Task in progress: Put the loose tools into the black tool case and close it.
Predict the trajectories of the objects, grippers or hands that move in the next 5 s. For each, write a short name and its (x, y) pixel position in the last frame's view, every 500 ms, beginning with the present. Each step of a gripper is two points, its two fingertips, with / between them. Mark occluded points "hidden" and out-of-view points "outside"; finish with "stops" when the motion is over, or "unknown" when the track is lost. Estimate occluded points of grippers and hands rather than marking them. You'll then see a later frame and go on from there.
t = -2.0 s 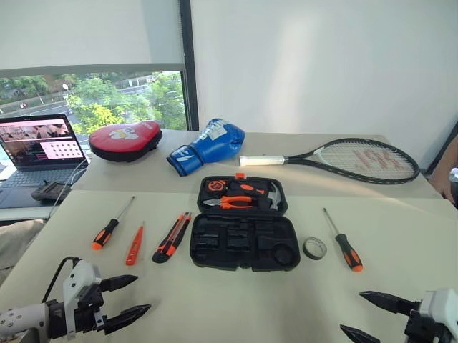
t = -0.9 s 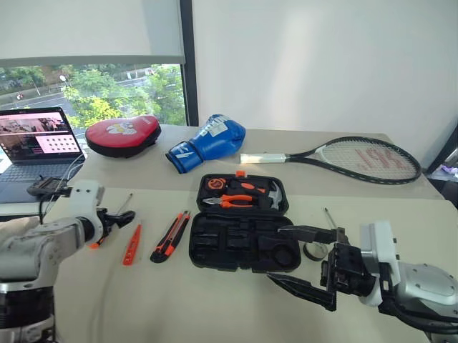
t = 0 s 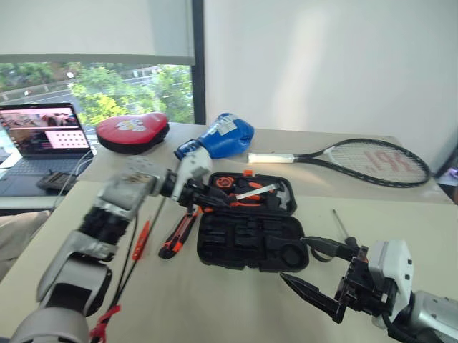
black tool case: (252, 224) (246, 223) (249, 223) (250, 222) (250, 222) (249, 223) (248, 222) (247, 222) (244, 222) (238, 221) (238, 221)
black and orange screwdriver: (236, 198) (229, 217) (235, 219) (235, 216) (235, 216) (234, 219) (232, 218) (231, 218) (229, 218) (225, 217) (225, 217)
black and orange screwdriver: (354, 246) (346, 242) (349, 244) (352, 244) (353, 245) (350, 245) (350, 243) (351, 242) (336, 239) (267, 229) (248, 227)
orange voltage tester pen: (142, 240) hidden hidden hidden hidden (143, 242) (140, 241) (140, 242) hidden (131, 245) (131, 245)
orange and black utility knife: (179, 234) (173, 235) (177, 234) (180, 232) (180, 232) hidden (177, 235) (177, 235) (175, 236) (169, 237) (169, 237)
roll of black tape: (323, 250) (317, 247) (320, 248) (321, 248) (323, 249) (320, 248) (320, 247) (319, 247) (316, 246) (311, 244) (311, 244)
left gripper: (229, 197)/(230, 204) (223, 214)/(221, 219) (228, 218)/(226, 223) (230, 215)/(229, 223) (247, 207)/(246, 213) (246, 212)/(245, 218) (251, 213)/(254, 237) (254, 214)/(259, 247) (243, 215)/(251, 247) (185, 207)/(202, 231) (165, 217)/(182, 240)
right gripper: (301, 239)/(279, 274) (328, 252)/(299, 284) (326, 249)/(298, 282) (331, 249)/(302, 282) (360, 207)/(346, 247) (345, 204)/(325, 236) (342, 215)/(318, 226) (351, 230)/(334, 230) (337, 233)/(328, 238) (264, 224)/(262, 231) (253, 223)/(250, 230)

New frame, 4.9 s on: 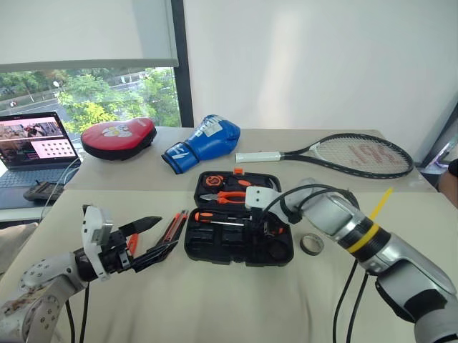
black tool case: (238, 221) (238, 221) (238, 222) (232, 223) (230, 227) (225, 227) (224, 229) (224, 229) (223, 229) (225, 229) (228, 229)
black and orange screwdriver: (225, 217) (224, 218) (224, 219) (218, 221) (217, 225) (211, 225) (210, 227) (210, 227) (210, 228) (211, 226) (215, 225)
black and orange screwdriver: (248, 227) (248, 227) (247, 228) (242, 230) (240, 234) (234, 235) (233, 237) (234, 237) (234, 238) (236, 237) (240, 237)
orange voltage tester pen: (132, 245) (130, 246) (130, 246) (127, 248) (129, 247) hidden hidden hidden hidden (120, 249) (123, 246)
orange and black utility knife: (170, 237) (168, 238) (168, 238) (164, 239) (163, 241) (157, 239) (157, 240) (159, 240) stops
left gripper: (162, 218)/(179, 241) (174, 213)/(192, 235) (182, 209)/(202, 231) (167, 221)/(185, 239) (157, 228)/(177, 247) (157, 224)/(176, 241) (158, 221)/(178, 237) (158, 220)/(179, 236) (149, 222)/(171, 235) (111, 227)/(139, 230) (110, 239)/(137, 241)
right gripper: (254, 224)/(251, 231) (247, 218)/(245, 225) (241, 215)/(240, 222) (239, 227)/(237, 234) (233, 236)/(232, 242) (215, 227)/(214, 232) (214, 220)/(213, 226) (210, 220)/(209, 226) (210, 227)/(209, 234) (223, 216)/(218, 231) (263, 222)/(255, 259)

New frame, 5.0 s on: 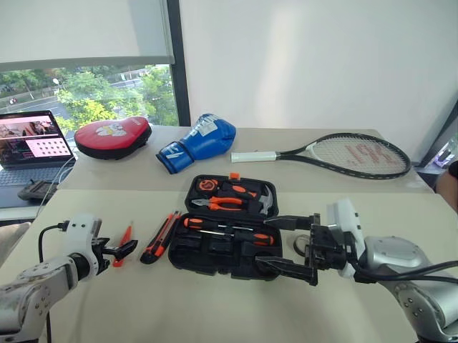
black tool case: (228, 229) (232, 228) (233, 227) (233, 227) (236, 226) (239, 224) (239, 224) (237, 224) (233, 226) (238, 225) (238, 227)
black and orange screwdriver: (215, 225) (219, 224) (220, 224) (220, 224) (223, 223) (225, 221) (225, 221) (223, 221) (219, 223) (224, 223) (224, 224)
black and orange screwdriver: (240, 237) (245, 236) (246, 236) (246, 236) (249, 234) (251, 232) (251, 231) (249, 231) (245, 232) (250, 232) (250, 234)
orange voltage tester pen: (123, 246) (136, 235) (202, 226) (213, 234) (213, 235) (215, 234) (216, 234) (216, 234) stops
orange and black utility knife: (161, 238) (165, 236) (166, 235) (166, 236) (168, 235) (171, 233) (171, 233) (169, 234) (165, 237) (170, 235) (170, 236)
left gripper: (110, 239)/(137, 241) (132, 236)/(142, 237) (196, 225)/(197, 230) (204, 231)/(204, 237) (205, 232)/(206, 239) (209, 230)/(211, 238) (221, 218)/(222, 225) (215, 221)/(216, 226) (216, 237)/(216, 241) (216, 216)/(217, 220) (218, 242)/(218, 246)
right gripper: (263, 222)/(255, 259) (269, 225)/(260, 262) (278, 224)/(265, 261) (288, 230)/(272, 266) (291, 232)/(274, 267) (292, 232)/(274, 266) (293, 232)/(275, 266) (293, 229)/(275, 263) (294, 231)/(277, 266) (294, 233)/(277, 268) (294, 238)/(278, 274)

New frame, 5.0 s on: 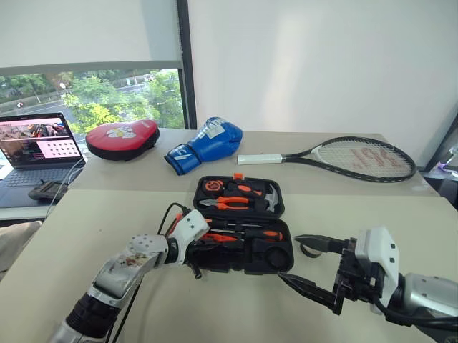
orange and black utility knife: (170, 236) (167, 237) (170, 236) (192, 195) (223, 213) (224, 245) (227, 253) (226, 255) stops
left gripper: (218, 242)/(218, 246) (171, 199)/(178, 202) (164, 232)/(182, 242) (191, 192)/(203, 200) (219, 210)/(226, 221) (217, 243)/(221, 254) (217, 247)/(221, 264) (221, 218)/(226, 239) (217, 234)/(220, 251) (221, 242)/(226, 274) (228, 235)/(239, 271)
right gripper: (294, 238)/(278, 274) (291, 237)/(275, 273) (284, 237)/(270, 272) (288, 238)/(272, 272) (296, 236)/(277, 268) (302, 234)/(281, 267) (305, 239)/(284, 272) (312, 238)/(290, 268) (321, 248)/(300, 272) (322, 244)/(304, 262) (313, 236)/(304, 248)

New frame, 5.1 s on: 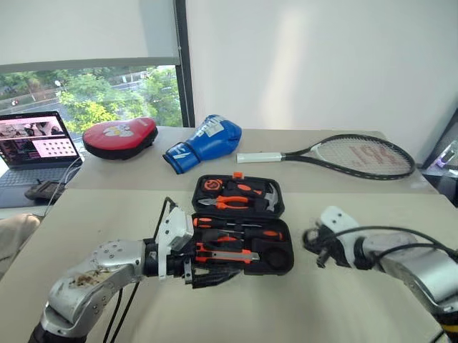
black tool case: (238, 227) (241, 227) (240, 227) (241, 227) (239, 227) (239, 227) (238, 229) (237, 228) (238, 227) (238, 226) (239, 213)
black and orange screwdriver: (250, 234) (253, 234) (252, 234) (253, 234) (251, 234) (252, 234) (251, 237) (250, 236) (251, 235) (251, 235) (251, 224)
orange and black utility knife: (223, 255) (226, 256) (225, 255) (226, 256) (224, 255) (224, 256) (222, 258) (221, 257) (222, 256) (222, 255) (225, 245)
roll of black tape: (313, 240) (270, 218) (268, 221) (270, 232) (278, 254) (280, 255) (277, 264) (276, 263) (276, 262) (276, 262) (277, 248)
left gripper: (229, 233)/(241, 270) (199, 234)/(213, 268) (199, 227)/(215, 259) (193, 241)/(208, 273) (196, 237)/(211, 270) (196, 236)/(211, 269) (195, 233)/(210, 266) (186, 222)/(203, 246) (181, 183)/(198, 184) (196, 183)/(203, 187) (197, 175)/(199, 180)
right gripper: (311, 234)/(304, 245) (269, 215)/(260, 227) (268, 218)/(260, 231) (270, 230)/(260, 244) (279, 253)/(272, 271) (279, 253)/(274, 271) (270, 253)/(266, 277) (264, 232)/(257, 241) (293, 188)/(276, 197) (287, 191)/(280, 194) (285, 178)/(282, 182)

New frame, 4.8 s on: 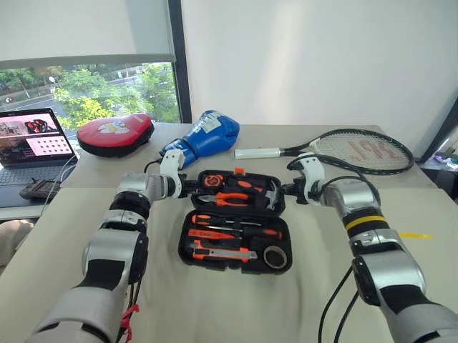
black tool case: (237, 223) (243, 198) (248, 210) (243, 233) (250, 255) (250, 263) (233, 237) (221, 221) stops
black and orange screwdriver: (223, 222) (228, 205) (230, 216) (224, 232) hidden hidden hidden hidden hidden hidden hidden
black and orange screwdriver: (250, 232) (253, 213) (258, 220) (253, 235) hidden hidden hidden hidden hidden hidden hidden
orange voltage tester pen: (213, 234) (220, 219) (225, 231) (219, 250) hidden hidden hidden hidden hidden hidden hidden
orange and black utility knife: (222, 252) (230, 234) (238, 246) (234, 266) hidden hidden hidden hidden hidden hidden hidden
roll of black tape: (275, 257) (281, 234) (289, 237) (287, 253) hidden hidden hidden hidden hidden hidden hidden
left gripper: (197, 184)/(200, 189) (197, 163)/(199, 168) (194, 186)/(195, 191) (184, 215)/(184, 221) (164, 241)/(168, 261) (171, 229)/(174, 242) (204, 202)/(204, 206) (215, 202)/(215, 205) (213, 209)/(213, 212) stops
right gripper: (285, 186)/(281, 190) (285, 165)/(283, 171) (296, 174)/(294, 179) (296, 198)/(294, 203) (318, 241)/(313, 257) (298, 284)/(294, 295) (262, 263)/(260, 268) (251, 237)/(243, 245) (248, 238)/(234, 247) (245, 241)/(231, 250) (244, 241)/(231, 248)

